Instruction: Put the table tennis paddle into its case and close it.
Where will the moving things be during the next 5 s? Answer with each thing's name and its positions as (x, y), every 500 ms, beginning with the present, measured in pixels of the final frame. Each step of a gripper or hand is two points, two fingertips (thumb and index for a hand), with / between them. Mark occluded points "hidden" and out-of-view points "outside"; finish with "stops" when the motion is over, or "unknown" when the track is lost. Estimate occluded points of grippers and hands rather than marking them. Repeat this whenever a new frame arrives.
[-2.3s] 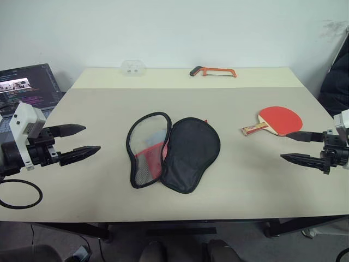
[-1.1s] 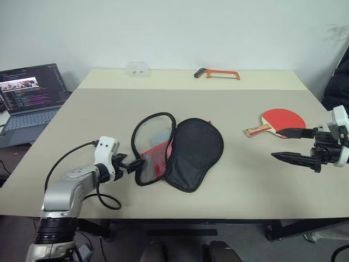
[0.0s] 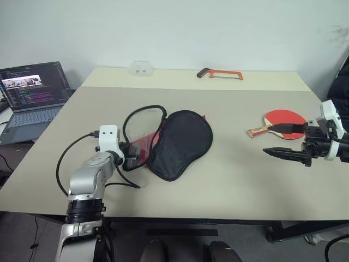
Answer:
red and black paddle case: (167, 142) (171, 132) (178, 122) (184, 112) (197, 106) (208, 105) (215, 107) (219, 108) stops
grey and white plush keychain: (146, 139) hidden hidden hidden hidden hidden hidden hidden hidden (198, 120) (196, 119)
left gripper: (125, 143)/(129, 145) (131, 131)/(134, 132) (143, 122)/(146, 123) (155, 111)/(159, 112) (174, 105)/(178, 106) (188, 103)/(192, 104) (195, 103)/(198, 105) (188, 102)/(198, 105) (175, 97)/(194, 103) (161, 93)/(190, 101) (163, 101)/(184, 116)
right gripper: (267, 128)/(262, 150) (268, 126)/(263, 147) (269, 123)/(263, 145) (268, 121)/(262, 143) (266, 119)/(260, 142) (263, 117)/(257, 140) (261, 116)/(255, 139) (265, 114)/(256, 132) (273, 110)/(259, 120) (282, 107)/(263, 109) (284, 113)/(262, 114)

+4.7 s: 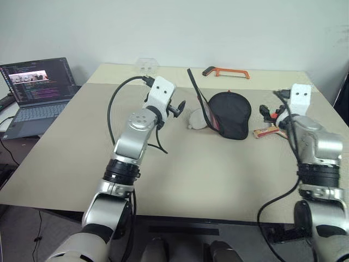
red and black paddle case: (222, 109) (216, 108) (213, 108) stops
red table tennis paddle: (286, 126) (283, 123) (281, 122) (280, 121) (279, 122) (279, 121) (279, 121) (277, 120) (274, 117) (278, 116) (282, 116)
grey and white plush keychain: (199, 120) (194, 119) (191, 119) stops
left gripper: (154, 91)/(185, 100) (168, 107)/(183, 126) (154, 117)/(168, 137) (156, 121)/(170, 141) (155, 120)/(169, 140) (155, 119)/(169, 138) (154, 121)/(168, 140) (153, 121)/(168, 140) (152, 121)/(167, 139) (152, 120)/(167, 138) (151, 117)/(167, 136)
right gripper: (281, 106)/(261, 107) (285, 118)/(263, 118) (271, 120)/(251, 123) (268, 121)/(251, 126) (275, 121)/(257, 123) (270, 119)/(252, 122) (264, 123)/(251, 128) (262, 125)/(255, 128) (264, 124)/(257, 125) (271, 122)/(264, 122) (279, 121)/(272, 121)

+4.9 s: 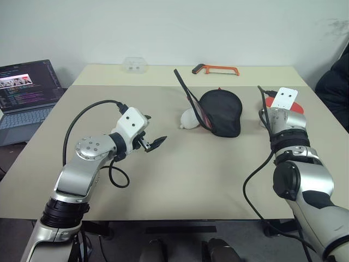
red table tennis paddle: (282, 116) (284, 116) (282, 122) (280, 123) (280, 123) (280, 123) (279, 122) (265, 108) (231, 92) (218, 99) (220, 103)
left gripper: (152, 117)/(167, 136) (151, 117)/(167, 135) (152, 117)/(167, 136) (152, 117)/(167, 136) (150, 120)/(165, 139) (149, 119)/(164, 139) (148, 119)/(163, 138) (148, 119)/(163, 138) (148, 120)/(163, 139) (143, 123)/(160, 141) (140, 123)/(157, 141)
right gripper: (278, 121)/(270, 121) (284, 121)/(276, 121) (281, 133)/(273, 133) (282, 134)/(271, 133) (289, 122)/(268, 121) (284, 117)/(269, 117) (278, 114)/(270, 111) (265, 99)/(261, 95) (234, 85)/(230, 80) (218, 94)/(213, 89) (219, 99)/(214, 94)

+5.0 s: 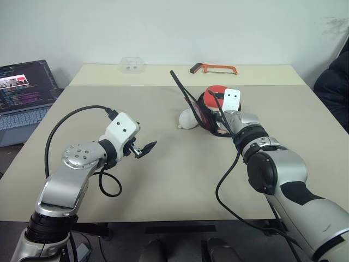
red and black paddle case: (209, 108) (212, 108) (216, 109) (216, 109) (221, 111) (226, 114) (226, 114) (227, 114) (225, 114) stops
red table tennis paddle: (220, 103) (219, 107) (224, 108) (223, 108) (227, 110) (227, 110) (226, 110) (227, 110) (225, 110) stops
grey and white plush keychain: (189, 119) (190, 119) (195, 119) (194, 119) (199, 120) stops
left gripper: (140, 123)/(157, 141) (141, 123)/(158, 141) (158, 116)/(174, 131) (184, 115)/(195, 129) (196, 116)/(199, 121) (225, 117)/(229, 121) (189, 113)/(197, 124) (163, 120)/(175, 139) (152, 124)/(166, 143) (149, 124)/(163, 144) (147, 125)/(162, 144)
right gripper: (219, 99)/(214, 94) (214, 91)/(211, 111) (242, 79)/(235, 99) (273, 111)/(262, 126) (269, 110)/(257, 128) (280, 111)/(263, 128) (253, 109)/(251, 116) (242, 115)/(245, 120) (238, 116)/(241, 124) (231, 119)/(233, 128) (227, 120)/(229, 128)

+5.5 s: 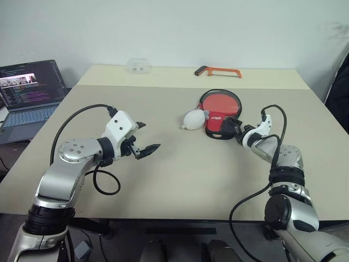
red and black paddle case: (220, 113) (217, 113) (213, 113) (211, 115) (206, 125) (202, 135) (195, 157) (194, 170) (193, 175) (196, 176) (200, 176)
red table tennis paddle: (220, 110) (217, 110) (213, 110) (211, 112) (206, 121) (201, 131) (194, 150) (193, 161) (192, 165) (194, 165) (198, 165)
grey and white plush keychain: (195, 120) (192, 120) (189, 120) (186, 121) (178, 127) (170, 134) (157, 137) (154, 140) (154, 141) (157, 140) (161, 140)
left gripper: (146, 125)/(161, 144) (146, 124)/(161, 144) (147, 124)/(161, 143) (146, 124)/(161, 143) (145, 124)/(159, 144) (143, 125)/(157, 146) (142, 127)/(156, 147) (143, 127)/(156, 147) (142, 126)/(156, 147) (143, 123)/(156, 143) (145, 117)/(159, 137)
right gripper: (224, 121)/(225, 128) (220, 121)/(220, 127) (216, 120)/(217, 126) (214, 123)/(213, 128) (210, 136)/(209, 142) (206, 150)/(205, 155) (203, 179)/(202, 184) (203, 197)/(202, 201) (203, 203)/(202, 207) (210, 192)/(210, 200) (242, 155)/(233, 174)

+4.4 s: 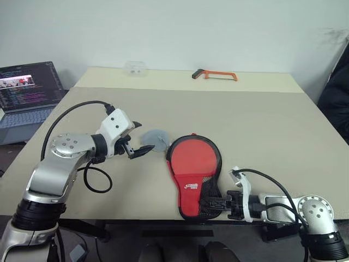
red table tennis paddle: (194, 165) (198, 165) (198, 165) (199, 165) (200, 166) (200, 166) (201, 166) (200, 166) (200, 168) (198, 168) (197, 169)
grey and white plush keychain: (156, 140) (160, 140) (161, 140) (162, 141) (164, 141) (167, 140) (171, 135) (181, 121) (204, 111) (206, 116) (195, 118)
white VR controller: hidden hidden hidden hidden hidden hidden hidden (20, 94) (34, 129) (10, 141) hidden
left gripper: (142, 125)/(155, 145) (144, 116)/(158, 136) (151, 120)/(161, 139) (157, 123)/(164, 143) (164, 128)/(168, 145) (169, 133)/(171, 141) (175, 133)/(176, 137) (187, 124)/(188, 128) (210, 116)/(211, 120) (211, 120)/(212, 123) (211, 114)/(210, 136)
right gripper: (201, 201)/(203, 207) (245, 156)/(237, 175) (226, 152)/(216, 169) (207, 148)/(194, 164) (196, 146)/(182, 160) (197, 147)/(183, 160) (196, 147)/(183, 160) (193, 150)/(178, 164) (190, 158)/(174, 172) (188, 159)/(172, 173) (185, 161)/(170, 176)
human hand: outside outside outside outside outside outside outside (24, 111)/(23, 79) (31, 151)/(56, 122) (3, 162)/(38, 127) outside

